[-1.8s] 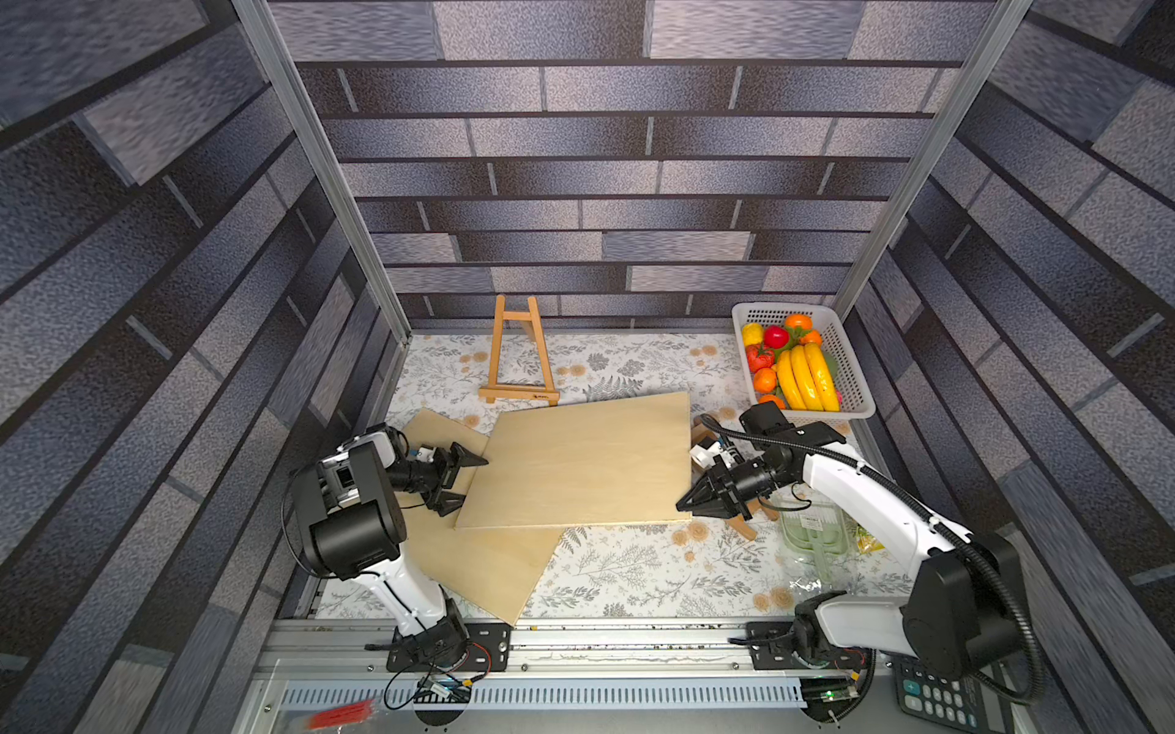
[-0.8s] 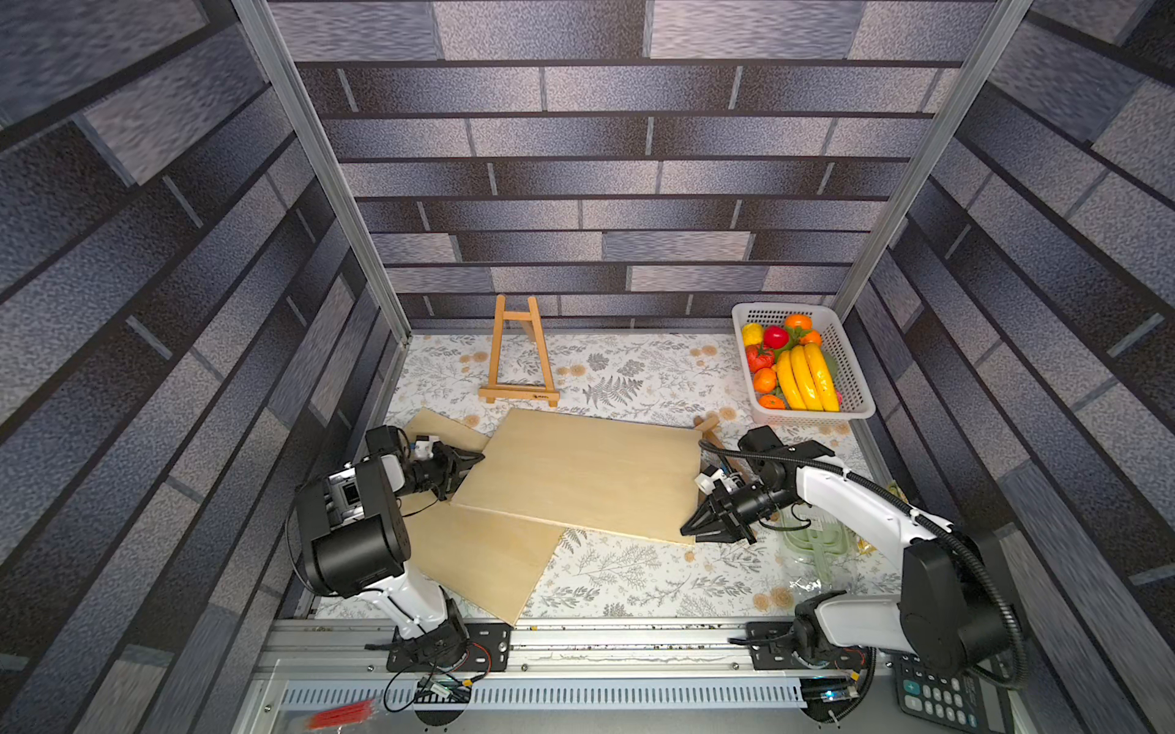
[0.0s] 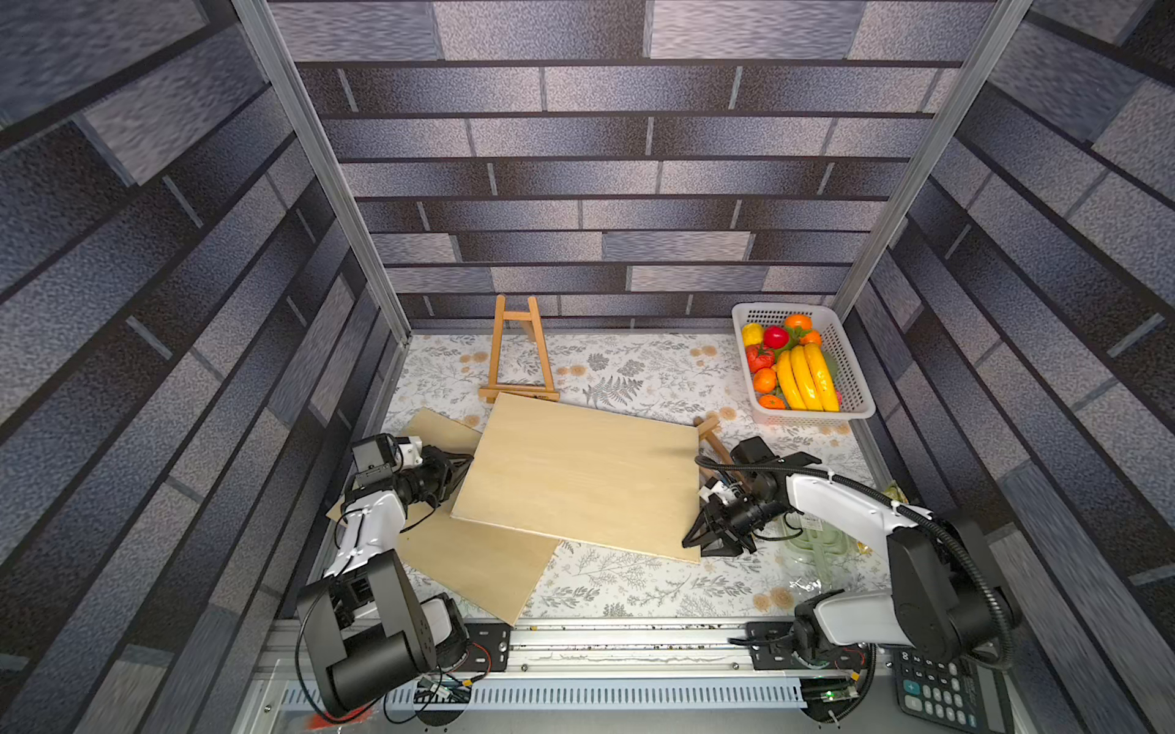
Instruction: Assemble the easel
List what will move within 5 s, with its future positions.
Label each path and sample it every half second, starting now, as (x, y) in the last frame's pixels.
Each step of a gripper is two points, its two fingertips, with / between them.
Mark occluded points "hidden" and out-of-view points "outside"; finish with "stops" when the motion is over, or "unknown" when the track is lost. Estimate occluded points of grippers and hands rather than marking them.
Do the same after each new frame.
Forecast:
light plywood board: (582, 475) (589, 468) (596, 460) (605, 451) (615, 442) (617, 442) (616, 433) (604, 434) (560, 418) (573, 415) (560, 418)
robot's left gripper: (474, 464)/(476, 459) (477, 464)/(479, 461) (511, 506)/(527, 468) (509, 471)/(546, 463) (601, 480)/(639, 532) (605, 459)/(630, 492) (612, 465)/(619, 475) (598, 455)/(599, 460) (580, 423)/(582, 428) stops
robot's right gripper: (682, 545)/(692, 555) (682, 543)/(689, 553) (679, 508)/(681, 510) (696, 490)/(698, 492) (697, 481)/(699, 483) (696, 472)/(698, 475) (690, 463)/(692, 467) (683, 446)/(687, 461) (691, 422)/(708, 440) (692, 441)/(706, 401) (675, 402)/(674, 370)

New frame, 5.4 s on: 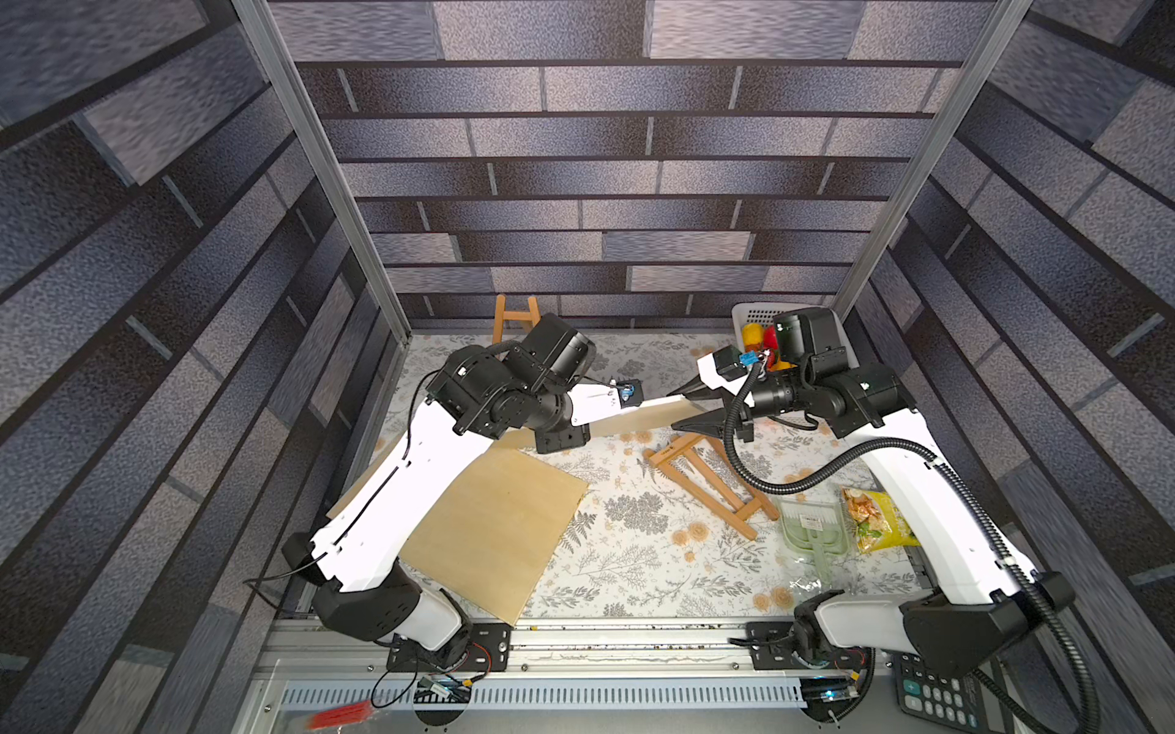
robot's left gripper: (582, 418)/(583, 423) (592, 416)/(592, 421) (474, 393)/(517, 411) (420, 445)/(441, 434) (470, 435)/(493, 440) (467, 408)/(487, 418) (480, 392)/(499, 422) (507, 409)/(512, 436) (522, 411)/(523, 417) (511, 382)/(518, 423) (528, 394)/(532, 413)
robot's right gripper: (672, 428)/(668, 401) (665, 410)/(664, 406) (674, 396)/(674, 392) (679, 388)/(679, 384) (684, 395)/(683, 391) (689, 406)/(689, 402) (692, 414)/(692, 410) (696, 422)/(695, 418) (691, 421)/(690, 417) (686, 419)/(686, 415) (681, 416)/(681, 412)

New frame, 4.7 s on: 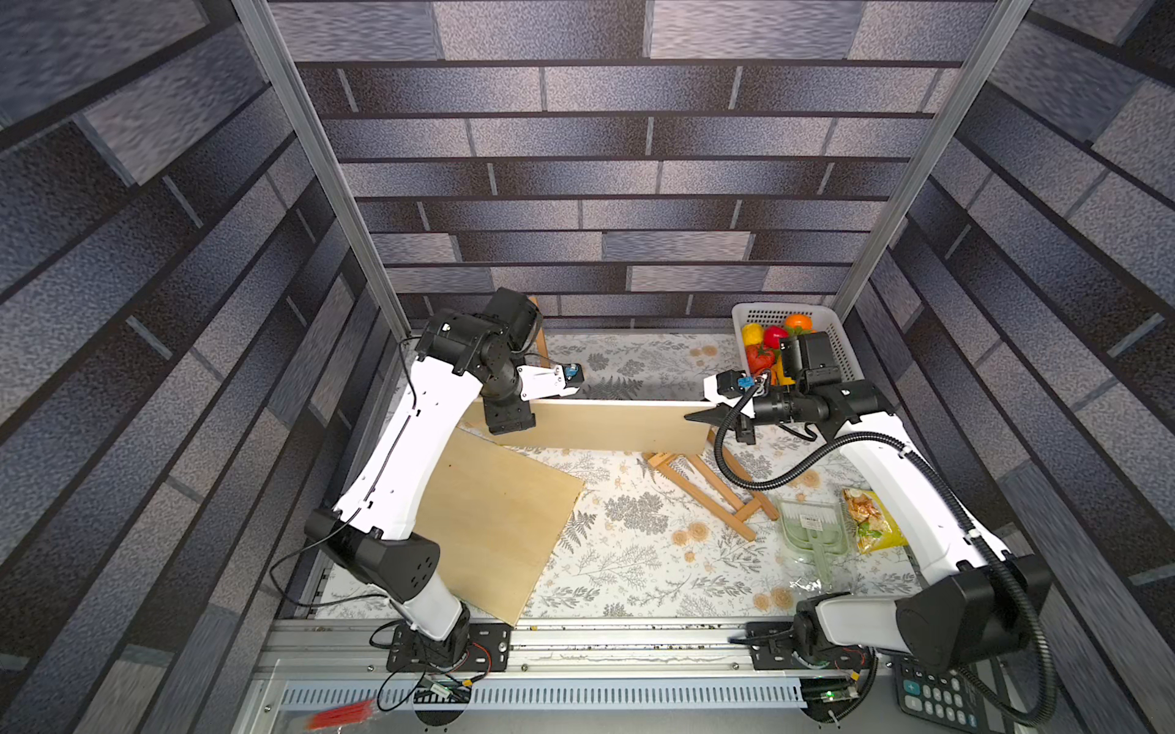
light plywood board: (587, 424) (586, 406) (584, 389) (561, 378) (537, 366) (524, 360) (525, 361) (526, 363) (525, 363) (512, 367) (512, 367)
robot's left gripper: (516, 391)/(522, 427) (531, 401)/(531, 407) (520, 370)/(521, 377) (481, 351)/(482, 358) (478, 342)/(479, 349) (481, 345)/(483, 351) (486, 346)/(487, 352) (505, 297)/(525, 342) (492, 269)/(522, 312) (466, 272)/(522, 288) (453, 357)/(509, 350)
robot's right gripper: (685, 419)/(685, 415) (680, 410)/(680, 406) (668, 390)/(668, 386) (631, 353)/(631, 347) (620, 342)/(620, 335) (620, 341)/(621, 333) (622, 349)/(622, 342) (607, 345)/(608, 340) stops

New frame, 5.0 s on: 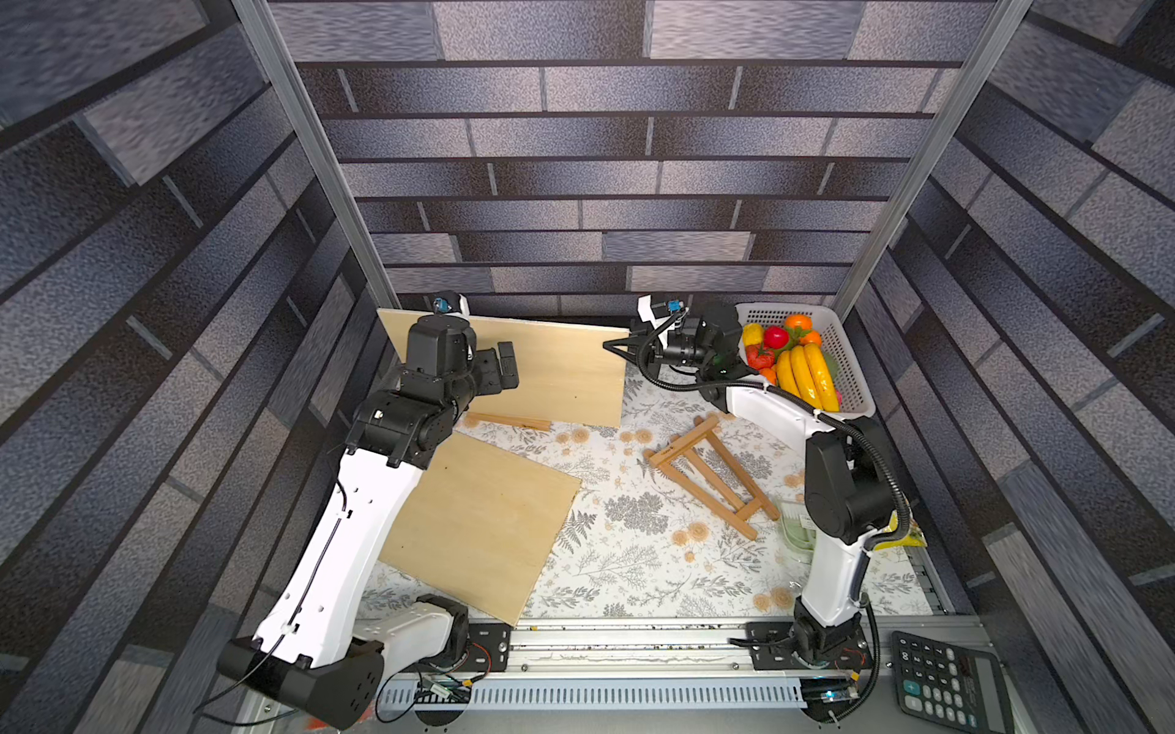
light plywood board: (512, 367) (506, 361) (505, 354) (518, 348) (521, 354) (528, 365) (540, 374) (551, 374) (553, 377) (561, 376) (560, 364)
small wooden easel: (512, 376) (510, 373) (511, 369) (518, 366) (518, 371) (518, 382) (520, 391) (520, 391) (520, 393) (524, 402) (525, 404)
robot's left gripper: (453, 357)/(509, 350) (457, 356)/(510, 347) (460, 357)/(510, 347) (451, 383)/(495, 362) (464, 368)/(504, 346) (402, 355)/(442, 325) (379, 389)/(410, 367) (437, 351)/(462, 353) (451, 338)/(468, 348) (455, 338)/(460, 344) (450, 306)/(455, 311)
robot's right gripper: (603, 344)/(604, 341) (601, 342)/(601, 338) (598, 321)/(598, 318) (604, 324)/(604, 322) (608, 332)/(608, 329) (600, 347)/(600, 344) (629, 351)/(629, 348) (643, 358)/(643, 355) (646, 359)/(646, 356) (658, 353)/(658, 350) (657, 334)/(658, 331)

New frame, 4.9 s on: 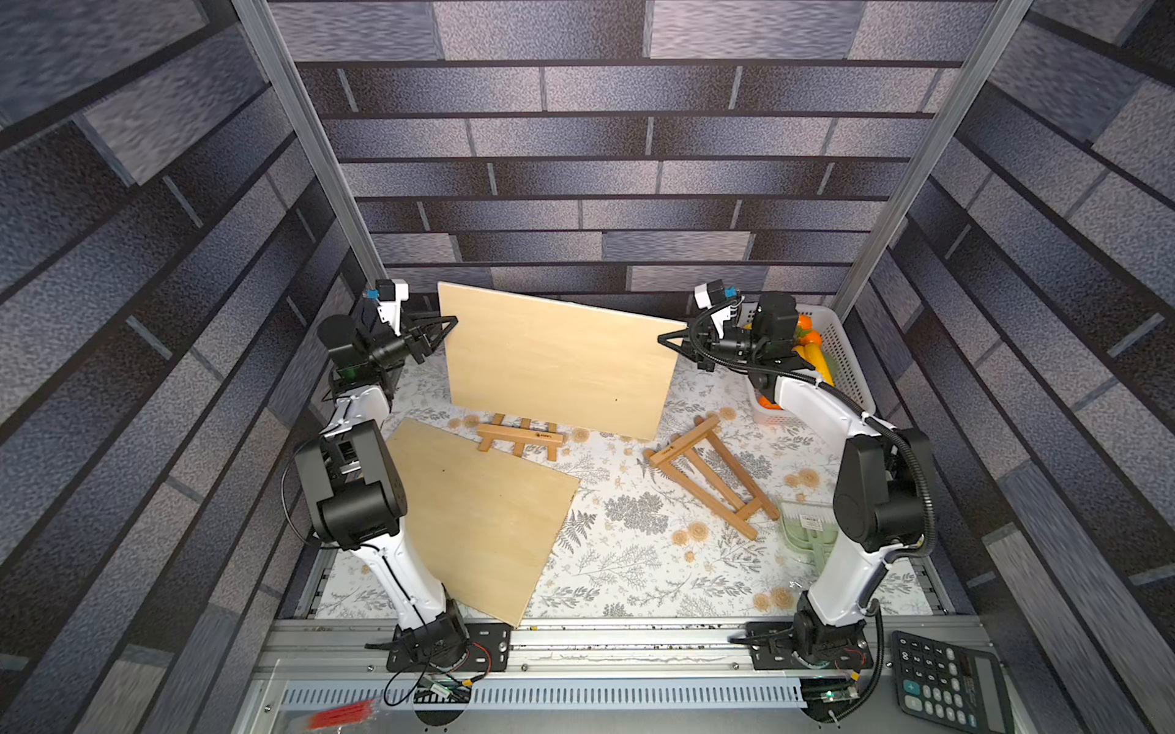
light plywood board: (560, 361) (558, 374) (566, 450) (578, 495) (593, 519) (599, 528) stops
small wooden easel: (525, 404) (525, 404) (526, 405) (527, 406) (527, 406) (527, 406) (527, 406) (527, 406) (527, 406) (531, 406) (540, 343)
robot's left gripper: (452, 313)/(457, 318) (446, 313)/(452, 315) (467, 401)/(473, 399) (492, 439)/(495, 437) (509, 460)/(532, 440) (476, 428)/(508, 408) (469, 439)/(503, 416) (466, 408)/(503, 392) (486, 392)/(516, 395) (512, 397)/(517, 398) (518, 334)/(525, 334)
robot's right gripper: (657, 338)/(657, 336) (664, 344)/(664, 342) (668, 421)/(668, 420) (666, 461)/(683, 464) (681, 405)/(719, 402) (601, 338)/(631, 343) (556, 386)/(590, 384) (551, 405)/(586, 402) (569, 407)/(606, 407) (587, 407)/(624, 408) (607, 370)/(636, 383)

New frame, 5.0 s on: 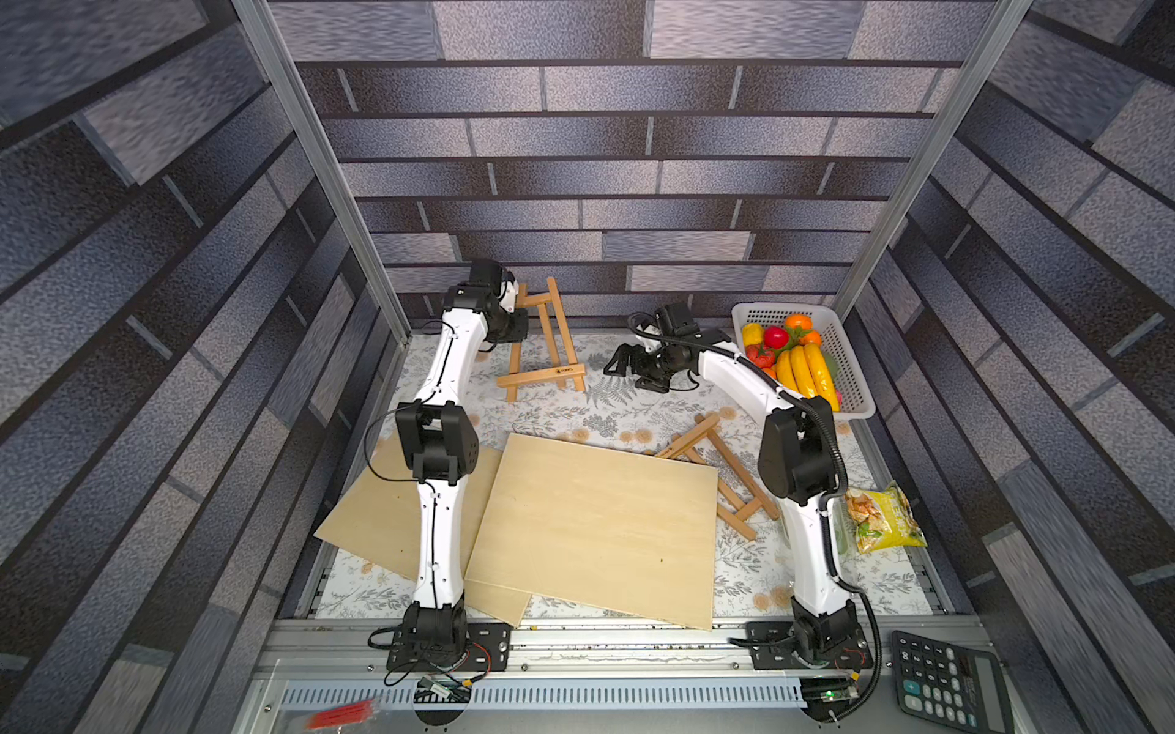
small wooden easel: (540, 343) (556, 342) (572, 342) (580, 347) (606, 339) (630, 354) (628, 345) stops
robot's left gripper: (518, 334)/(525, 334) (541, 342)/(548, 341) (551, 333)/(557, 334) (561, 336)/(568, 336) (589, 325)/(595, 327) (611, 336)/(618, 339) (586, 363)/(618, 380) (529, 376)/(568, 384) (510, 369)/(551, 372) (504, 373)/(544, 374) (498, 381)/(539, 380)
robot's right gripper: (607, 370)/(636, 383) (599, 360)/(619, 380) (589, 383)/(593, 390) (585, 375)/(585, 375) (609, 358)/(609, 359) (619, 357)/(621, 361) (632, 370)/(636, 379) (645, 378)/(655, 392) (653, 363)/(670, 374) (634, 355)/(652, 359) (633, 357)/(638, 358)

